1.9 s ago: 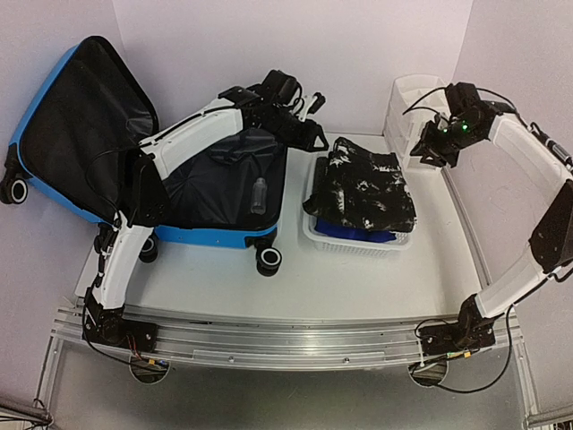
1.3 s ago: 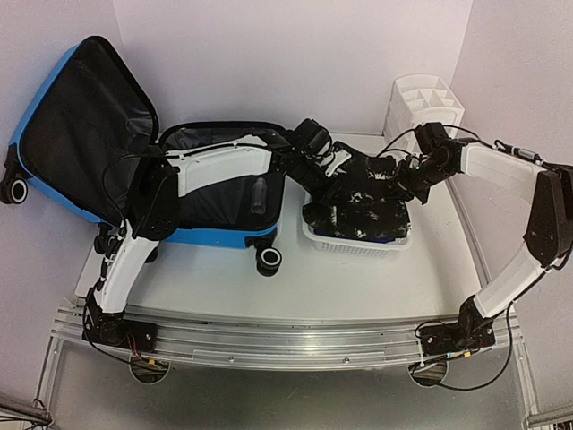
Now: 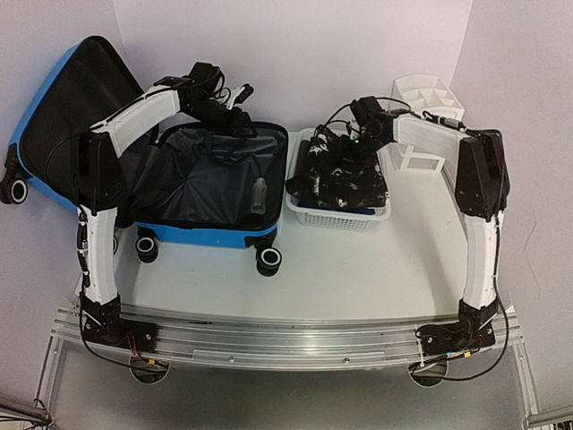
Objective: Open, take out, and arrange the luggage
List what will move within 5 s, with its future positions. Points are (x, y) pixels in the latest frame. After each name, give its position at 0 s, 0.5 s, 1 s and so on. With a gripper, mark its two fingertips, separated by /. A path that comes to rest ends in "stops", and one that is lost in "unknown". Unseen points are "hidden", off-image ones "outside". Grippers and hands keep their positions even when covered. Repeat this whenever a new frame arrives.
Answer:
black and white patterned garment: (338, 175) (338, 161) (338, 149) stops
white plastic basket: (338, 181) (338, 169) (338, 159) stops
folded blue garment: (338, 186) (338, 172) (338, 160) stops
white drawer organizer: (422, 123) (422, 123) (422, 123) (422, 123) (422, 123) (422, 124) (421, 126) (428, 145) (443, 183) (448, 199) (448, 200)
left gripper: (258, 133)/(252, 137) (250, 134)/(244, 138) (244, 135)/(238, 139) (244, 135)/(238, 140) (244, 137)/(239, 141) (244, 138)/(238, 142) (244, 139)/(238, 143) (244, 138)/(238, 143) (246, 136)/(240, 141) (264, 138)/(259, 143) (303, 153)/(298, 159)
right gripper: (342, 156)/(347, 161) (344, 147)/(349, 152) (345, 138)/(350, 143) (349, 125)/(355, 130) (398, 96)/(408, 101) (401, 105)/(411, 108) (402, 112)/(410, 115) (408, 133)/(414, 134) (423, 173)/(428, 173) (427, 194)/(434, 194) (421, 185)/(440, 189)

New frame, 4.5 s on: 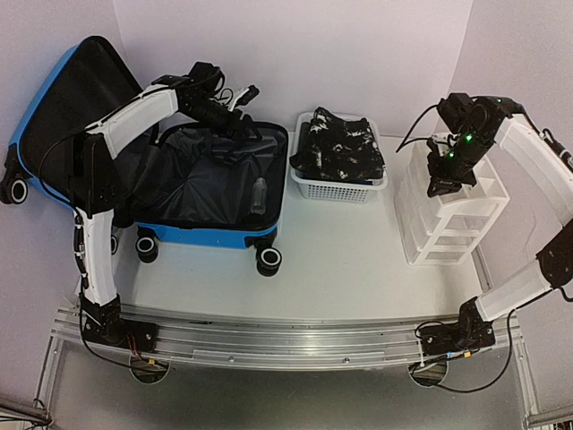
white drawer organizer: (449, 199) (448, 200) (448, 200) (447, 201) (447, 205) stops
left gripper: (261, 137)/(256, 142) (300, 152)/(295, 158) (354, 166)/(346, 178) (395, 179)/(386, 195) (407, 189)/(404, 209) (406, 194)/(403, 213) (405, 199)/(402, 218) (408, 191)/(405, 211) (411, 184)/(409, 203) (413, 190)/(411, 200) (403, 183)/(402, 197)
right gripper: (428, 194)/(434, 194) (419, 186)/(438, 190) (453, 167)/(474, 181) (472, 157)/(495, 175) (461, 164)/(485, 176) stops

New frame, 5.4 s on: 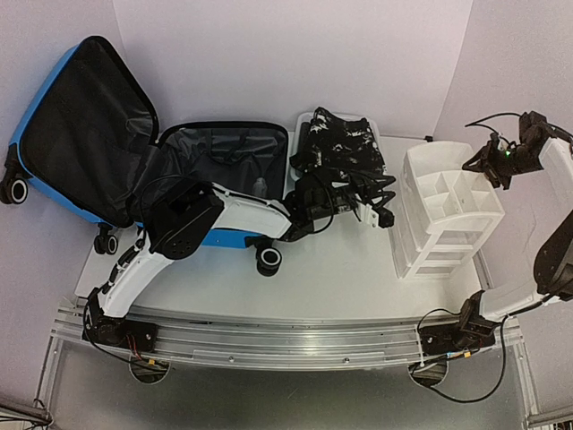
left gripper: (396, 178)/(396, 194) (407, 171)/(407, 191) (410, 176)/(409, 200) (413, 175)/(410, 200) (404, 177)/(403, 202) (395, 174)/(399, 201) (406, 174)/(403, 193) (415, 178)/(405, 191) (412, 183)/(402, 200) (421, 183)/(409, 201) (424, 186)/(412, 204)

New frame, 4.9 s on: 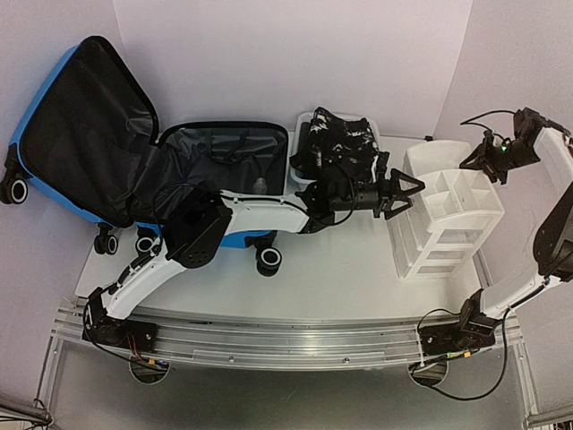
left gripper: (425, 185)/(413, 204) (418, 187)/(409, 203) (409, 181)/(401, 196) (415, 186)/(406, 201) (415, 188)/(406, 203) (415, 190)/(407, 203) (416, 190)/(409, 201) (415, 192)/(411, 198) (409, 193)/(404, 202) (394, 188)/(399, 198) (400, 174)/(406, 204)

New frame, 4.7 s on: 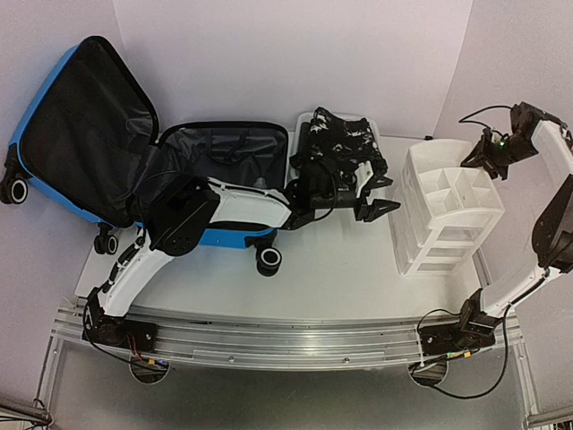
left gripper: (393, 181)/(400, 205) (406, 168)/(411, 203) (405, 175)/(407, 206) (408, 170)/(410, 201) (410, 165)/(413, 195) (397, 166)/(407, 196) (388, 153)/(401, 184) (394, 174)/(398, 192) (401, 194)/(396, 201) (408, 189)/(401, 200) (413, 186)/(405, 202)

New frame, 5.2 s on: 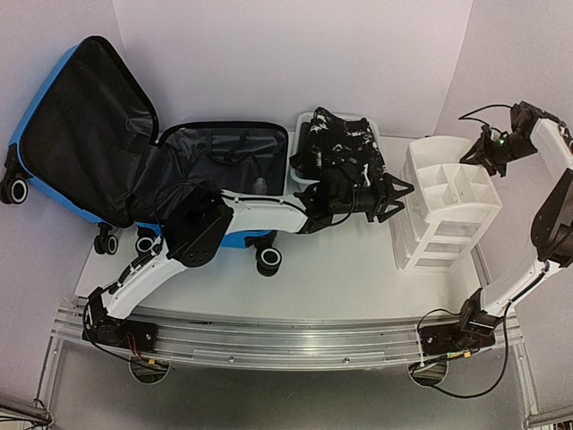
white drawer organizer: (444, 202) (441, 200) (434, 197) (433, 196) (435, 198) stops
left gripper: (415, 187)/(405, 206) (410, 183)/(402, 199) (404, 179)/(397, 192) (394, 179)/(389, 188) (381, 182)/(377, 189) (344, 174)/(339, 180) (264, 171)/(260, 178) (245, 166)/(242, 172) (248, 167)/(244, 173) (251, 168)/(247, 175) (254, 167)/(250, 173)
right gripper: (459, 162)/(483, 174) (458, 160)/(480, 172) (452, 157)/(471, 167) (446, 145)/(463, 154) (440, 127)/(456, 135) (395, 131)/(407, 139) (343, 190)/(350, 198) (366, 220)/(371, 229) (384, 216)/(384, 226) (402, 212)/(398, 223) (410, 213)/(404, 224)

